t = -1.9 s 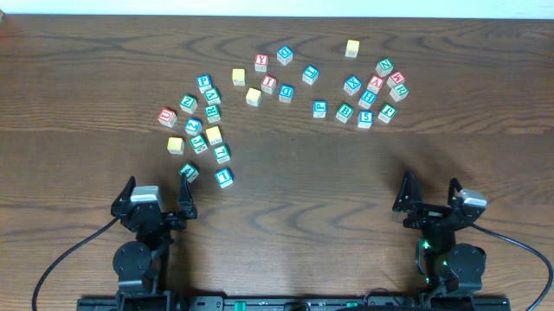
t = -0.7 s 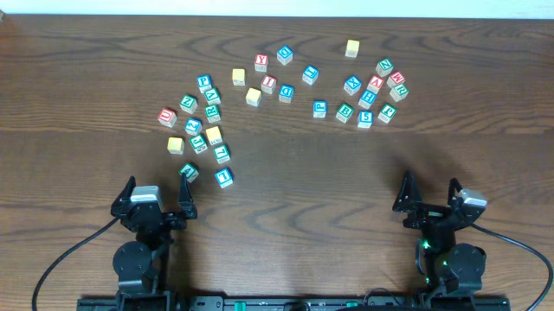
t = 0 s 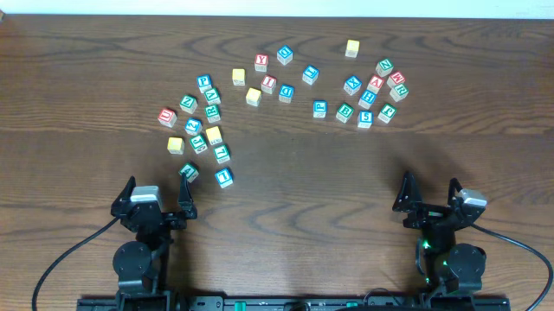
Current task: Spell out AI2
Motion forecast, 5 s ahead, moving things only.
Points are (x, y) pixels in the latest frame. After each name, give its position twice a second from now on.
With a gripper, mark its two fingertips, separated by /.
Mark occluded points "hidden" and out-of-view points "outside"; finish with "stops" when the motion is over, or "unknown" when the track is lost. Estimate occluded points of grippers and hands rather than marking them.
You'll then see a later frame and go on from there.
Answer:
robot's left gripper: (137, 178)/(183, 176) (137, 178)/(183, 175) (141, 171)/(187, 171) (149, 151)/(194, 151) (142, 146)/(190, 145) (144, 138)/(192, 136) (149, 138)/(195, 135) stops
robot's right gripper: (408, 172)/(450, 179) (408, 172)/(450, 179) (408, 172)/(450, 179) (408, 172)/(450, 179) (408, 172)/(450, 179) (407, 173)/(448, 179) (400, 164)/(444, 167) (397, 127)/(445, 128) (399, 119)/(448, 120) (400, 120)/(449, 120) (389, 109)/(427, 113)

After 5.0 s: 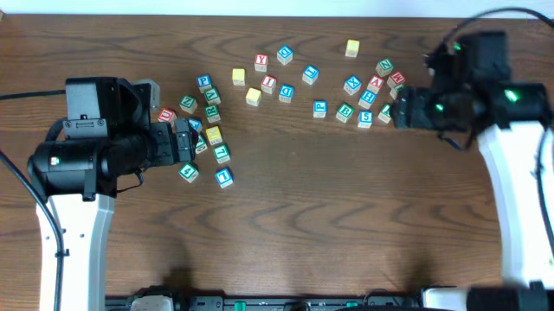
robot's right gripper: (389, 109)/(427, 113) (376, 82)/(412, 83) (373, 72)/(405, 75) (375, 67)/(404, 76) (362, 72)/(393, 71) (346, 81)/(375, 72) (342, 78)/(371, 69) (360, 64)/(387, 66) (365, 76)/(384, 80) (372, 73)/(389, 79) (371, 78)/(389, 84)

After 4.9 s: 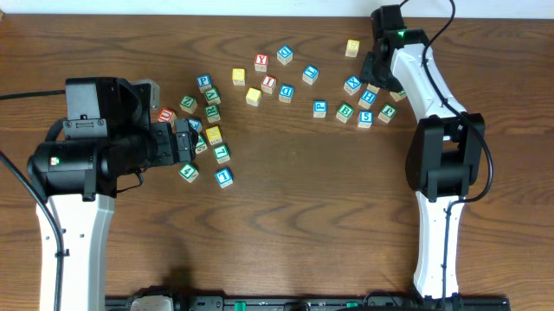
red letter A block: (375, 84) (376, 84) (377, 85) (378, 80) (374, 82) (345, 107) (300, 138) (289, 155) stops
robot's right gripper: (371, 78)/(389, 84) (372, 82)/(386, 86) (376, 83)/(383, 85) (374, 83)/(383, 84) (375, 83)/(383, 83) (333, 105)/(341, 105) (296, 141)/(304, 140) (283, 158)/(293, 158) (282, 157)/(297, 157) (289, 131)/(309, 131) (315, 112)/(335, 115)

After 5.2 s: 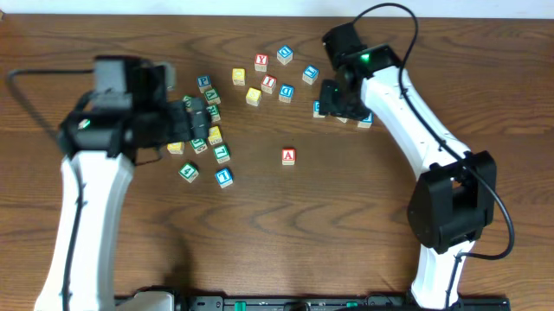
robot's left gripper: (168, 122)/(212, 116) (215, 72)/(256, 74) (234, 69)/(271, 77) (247, 73)/(280, 83) (250, 69)/(280, 78) (253, 70)/(277, 77) (259, 70)/(283, 77) (256, 70)/(280, 77) (257, 75)/(279, 81) (261, 76)/(276, 80) (261, 82)/(273, 85)
robot's right gripper: (327, 110)/(347, 113) (359, 108)/(381, 113) (364, 113)/(388, 117) (366, 122)/(389, 126) stops

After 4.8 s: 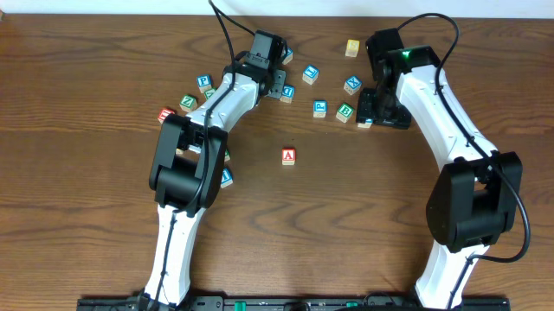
red letter I block: hidden hidden hidden (267, 86) hidden hidden hidden hidden hidden hidden (301, 143)
robot's left gripper: (261, 76)/(276, 80) (261, 81)/(273, 84) (260, 62)/(274, 65) (258, 73)/(271, 76) (259, 76)/(271, 79) (259, 81)/(271, 84) (259, 84)/(270, 87) (259, 81)/(269, 84) (255, 73)/(265, 76) (273, 109)/(285, 109) (295, 139)/(306, 140)
robot's right gripper: (366, 120)/(392, 125) (365, 120)/(392, 124) (365, 120)/(392, 124) (365, 120)/(392, 124) (365, 120)/(392, 124) (365, 119)/(392, 123) (365, 119)/(392, 123) (365, 119)/(392, 123) (364, 117)/(392, 122) (370, 109)/(400, 115) (414, 105)/(444, 118)

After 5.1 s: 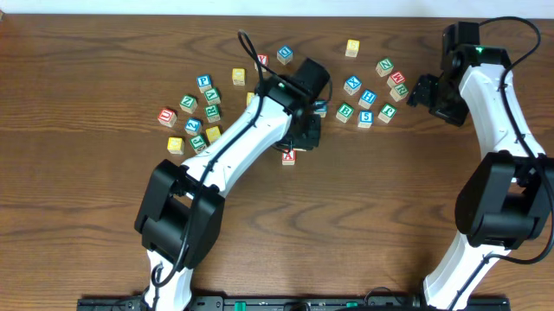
red letter I block: (301, 143) hidden hidden hidden hidden hidden (305, 155) stops
robot's left gripper: (297, 141)/(308, 142) (299, 143)/(310, 144) (303, 152)/(314, 153) (302, 152)/(312, 153) (299, 154)/(315, 155) (296, 154)/(318, 155) (294, 126)/(318, 127) (211, 105)/(234, 99) (186, 118)/(204, 110) stops
robot's right gripper: (415, 104)/(445, 118) (414, 106)/(443, 119) (413, 106)/(443, 119) (413, 106)/(443, 119) (413, 106)/(443, 120) (412, 106)/(442, 120) (412, 106)/(441, 120) (405, 107)/(435, 118) (392, 106)/(423, 115) stops

